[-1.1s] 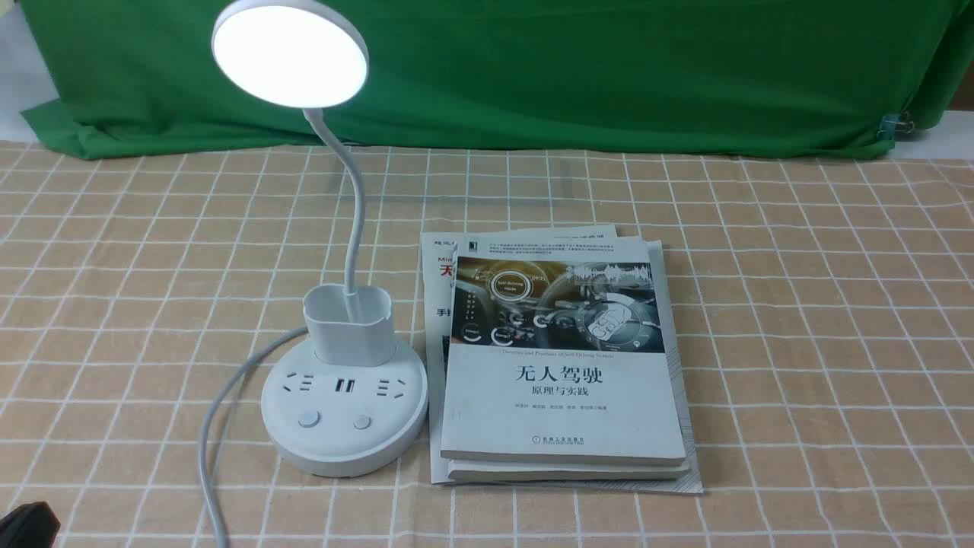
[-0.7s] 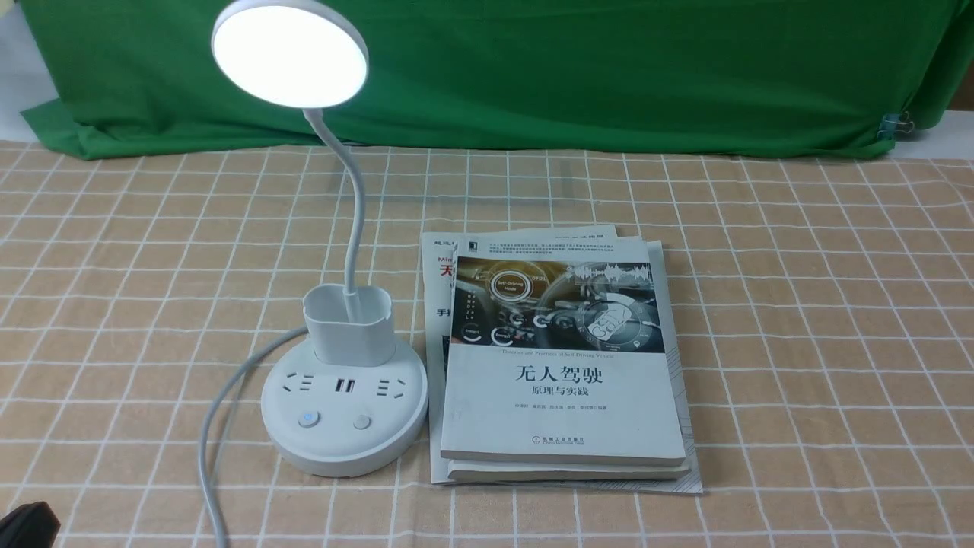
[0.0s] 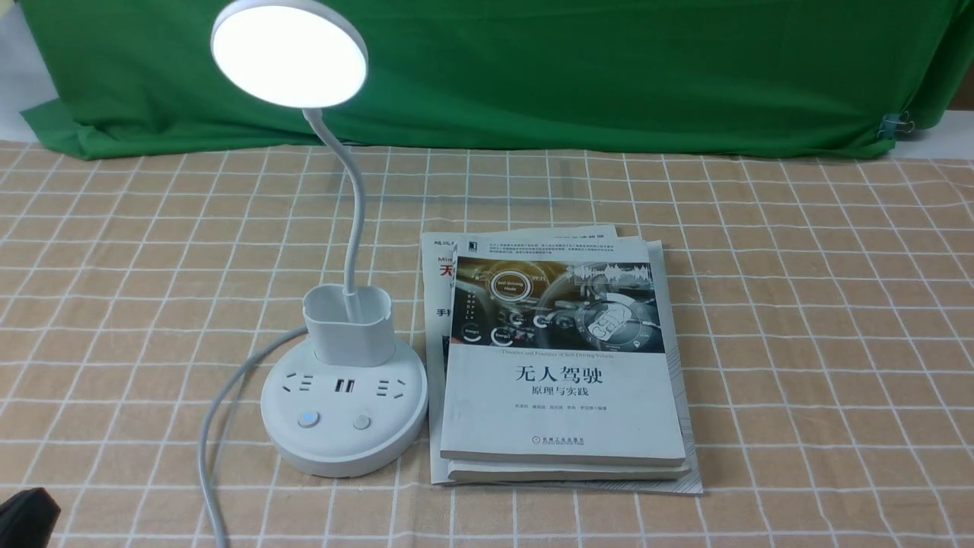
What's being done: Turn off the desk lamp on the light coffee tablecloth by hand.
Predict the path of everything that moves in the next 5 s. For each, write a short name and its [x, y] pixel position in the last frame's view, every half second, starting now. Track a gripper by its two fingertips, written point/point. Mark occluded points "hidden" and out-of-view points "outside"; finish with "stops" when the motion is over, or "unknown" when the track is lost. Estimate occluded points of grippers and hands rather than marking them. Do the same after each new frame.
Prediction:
robot's left gripper: [2, 508]/[2, 508] outside [112, 449]/[112, 449] [293, 434]/[293, 434] [374, 408]/[374, 408] [376, 426]/[376, 426] [377, 410]/[377, 410] [375, 407]/[375, 407] [338, 309]/[338, 309] [195, 412]/[195, 412] [185, 511]/[186, 512]

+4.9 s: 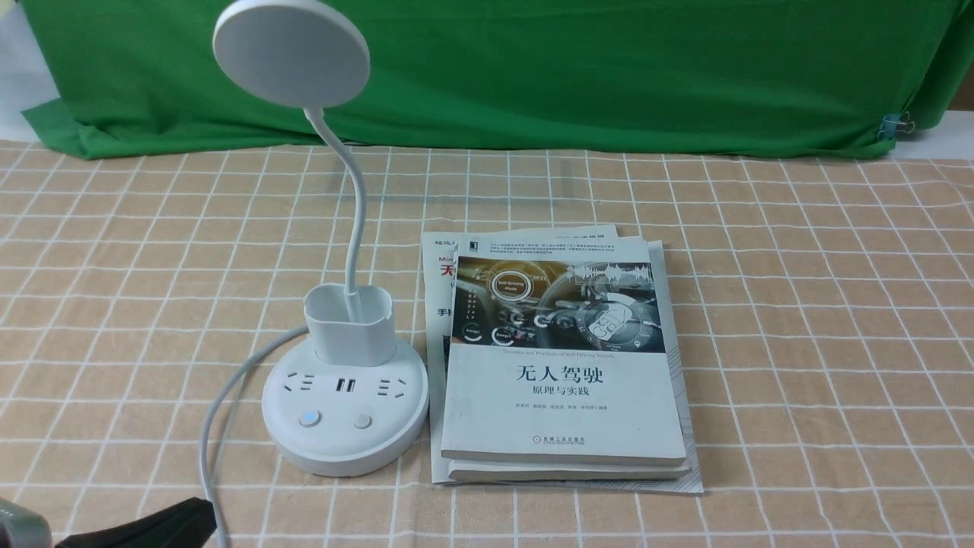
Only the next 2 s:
robot's left gripper: [186, 522]/[186, 523] [78, 465]/[78, 465] [4, 492]/[4, 492] [25, 527]/[26, 527] [23, 526]/[24, 526]

